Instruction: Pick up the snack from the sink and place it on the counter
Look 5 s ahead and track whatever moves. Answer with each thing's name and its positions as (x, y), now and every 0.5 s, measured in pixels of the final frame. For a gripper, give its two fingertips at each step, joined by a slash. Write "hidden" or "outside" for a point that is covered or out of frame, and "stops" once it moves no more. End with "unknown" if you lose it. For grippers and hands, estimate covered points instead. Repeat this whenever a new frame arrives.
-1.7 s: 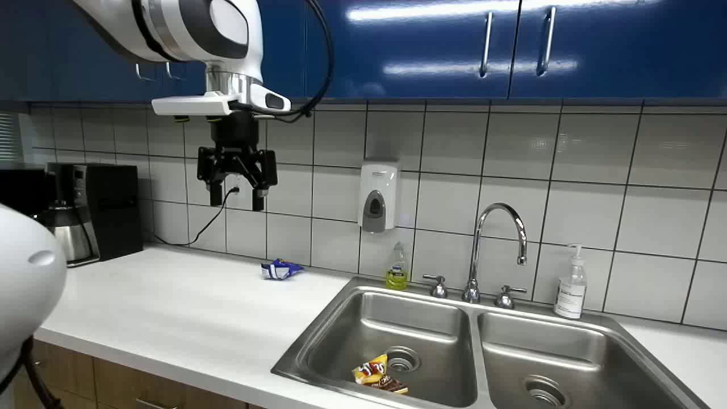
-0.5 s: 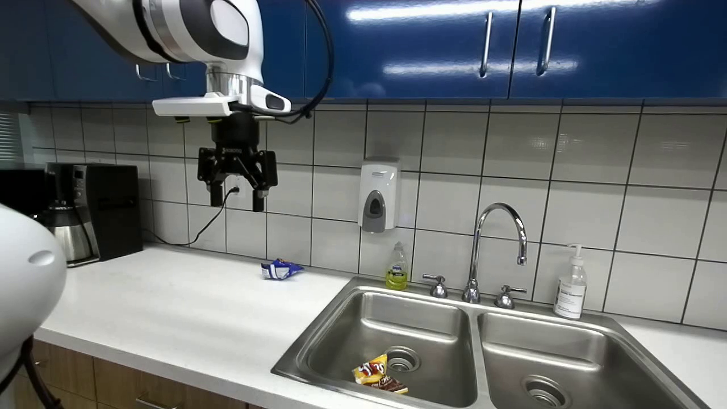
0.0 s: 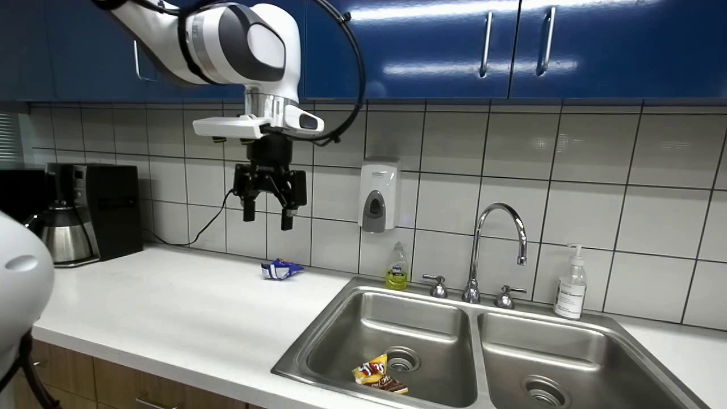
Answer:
gripper: (288, 229)/(251, 222) (329, 256)/(294, 246) (354, 288)/(322, 278) (373, 316)/(339, 307) (389, 347)/(353, 339) (396, 365)/(358, 360) (388, 358)/(352, 358) (393, 359)/(357, 362) (393, 364)/(358, 368) (384, 364)/(351, 369) (384, 364)/(352, 370)

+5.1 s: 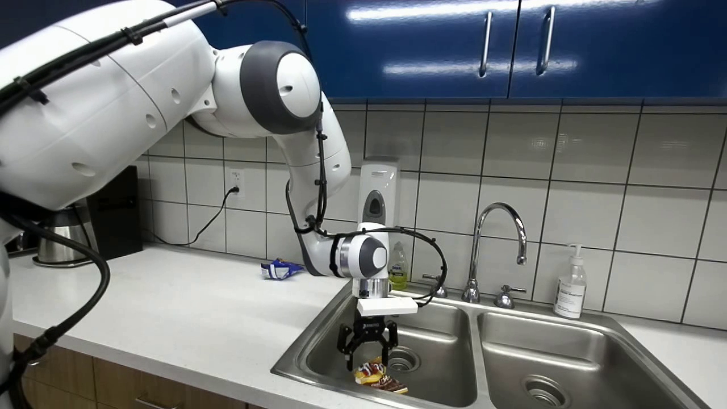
brown and yellow snack bag: (378, 376) (378, 376) (377, 376) (375, 377) (373, 361) (372, 329) (349, 297) (294, 301) (265, 314) (247, 327) (247, 328)
gripper: (383, 365)/(352, 371) (385, 368)/(355, 375) (379, 374)/(367, 377) (372, 379)/(372, 379) (374, 372)/(374, 372) (374, 326)/(374, 326) (351, 288)/(351, 288) (295, 291)/(295, 291) (251, 305)/(251, 305) (248, 319)/(246, 319) (262, 302)/(238, 305)

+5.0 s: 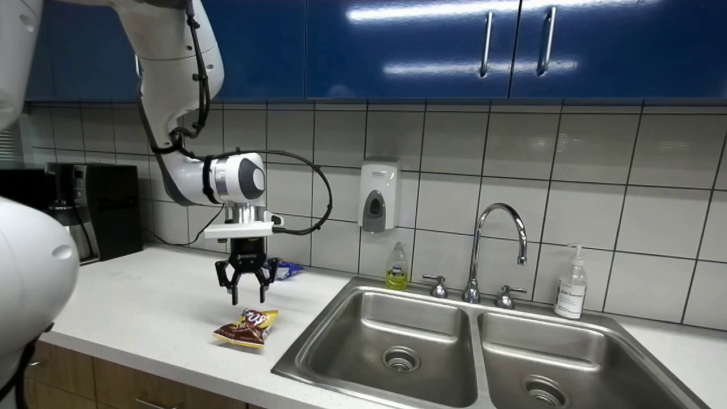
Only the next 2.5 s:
gripper: (262, 302)/(238, 305) (263, 272)/(224, 274) (250, 263)/(215, 260) (246, 257)/(211, 253) stops

